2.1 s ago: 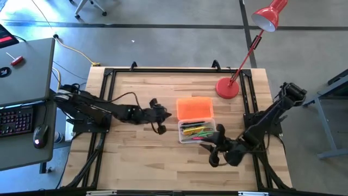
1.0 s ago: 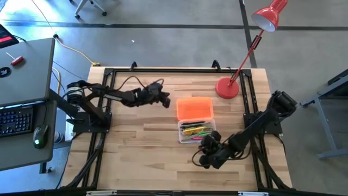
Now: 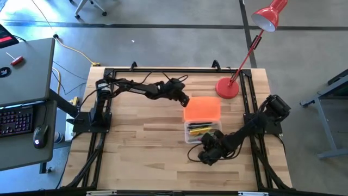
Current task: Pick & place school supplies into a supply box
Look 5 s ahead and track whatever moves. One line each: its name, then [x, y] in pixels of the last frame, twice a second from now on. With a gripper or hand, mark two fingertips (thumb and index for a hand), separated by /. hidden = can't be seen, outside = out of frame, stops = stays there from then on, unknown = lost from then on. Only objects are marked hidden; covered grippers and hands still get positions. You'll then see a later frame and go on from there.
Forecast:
clear supply box with orange lid: [203, 120] [207, 123] [208, 127] [206, 134] [204, 141] [197, 142] [188, 144] [187, 145] [185, 149] [183, 155] [183, 156]
robot's left gripper: [189, 98]/[189, 98] [195, 102]/[195, 102] [197, 115]/[197, 115] [193, 120]/[193, 120] [194, 119]/[194, 119] [199, 116]/[200, 117] [199, 116]/[199, 116] [194, 107]/[195, 107] [183, 117]/[183, 118] [182, 118]/[182, 119] [172, 154]/[172, 154]
robot's right gripper: [204, 144]/[204, 144] [205, 143]/[205, 143] [205, 143]/[205, 143] [202, 152]/[202, 152] [197, 160]/[197, 160] [192, 167]/[192, 167] [187, 174]/[187, 174] [189, 177]/[189, 177] [188, 183]/[188, 183] [189, 188]/[189, 188] [190, 188]/[190, 188]

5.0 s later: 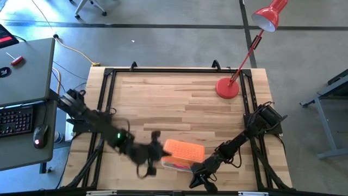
clear supply box with orange lid: [183, 156] [183, 156] [184, 154] [184, 151] [187, 147] [186, 148] [186, 148] [188, 145] [190, 142] [191, 139] [190, 139]
robot's left gripper: [172, 154]/[172, 154] [172, 168]/[172, 168] [175, 162]/[175, 162] [177, 161]/[177, 161] [179, 158]/[179, 158] [180, 160]/[180, 160] [174, 155]/[174, 155] [176, 151]/[177, 152] [179, 146]/[179, 147] [172, 140]/[172, 141] [132, 123]/[131, 125]
robot's right gripper: [190, 188]/[190, 188] [189, 187]/[189, 187] [189, 187]/[189, 187] [188, 182]/[188, 182] [188, 184]/[188, 184] [191, 194]/[191, 194] [190, 160]/[190, 160] [197, 155]/[197, 155] [194, 149]/[194, 149] [202, 153]/[202, 153] [228, 155]/[228, 155]

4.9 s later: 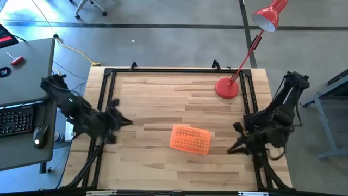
robot's left gripper: [135, 123]/[135, 124] [133, 128]/[133, 128] [129, 115]/[129, 116] [138, 109]/[138, 111] stops
robot's right gripper: [224, 151]/[224, 151] [227, 139]/[227, 139] [231, 128]/[231, 128] [227, 125]/[227, 125] [224, 108]/[224, 108] stops

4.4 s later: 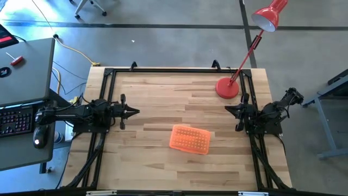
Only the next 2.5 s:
gloved human hand: outside outside outside [14, 154]/[25, 144] [33, 135]/[40, 128] [33, 135]/[39, 128]
robot's left gripper: [140, 110]/[140, 112] [140, 110]/[140, 112] [140, 110]/[140, 112] [140, 114]/[140, 116] [138, 124]/[138, 126] [138, 125]/[137, 127]

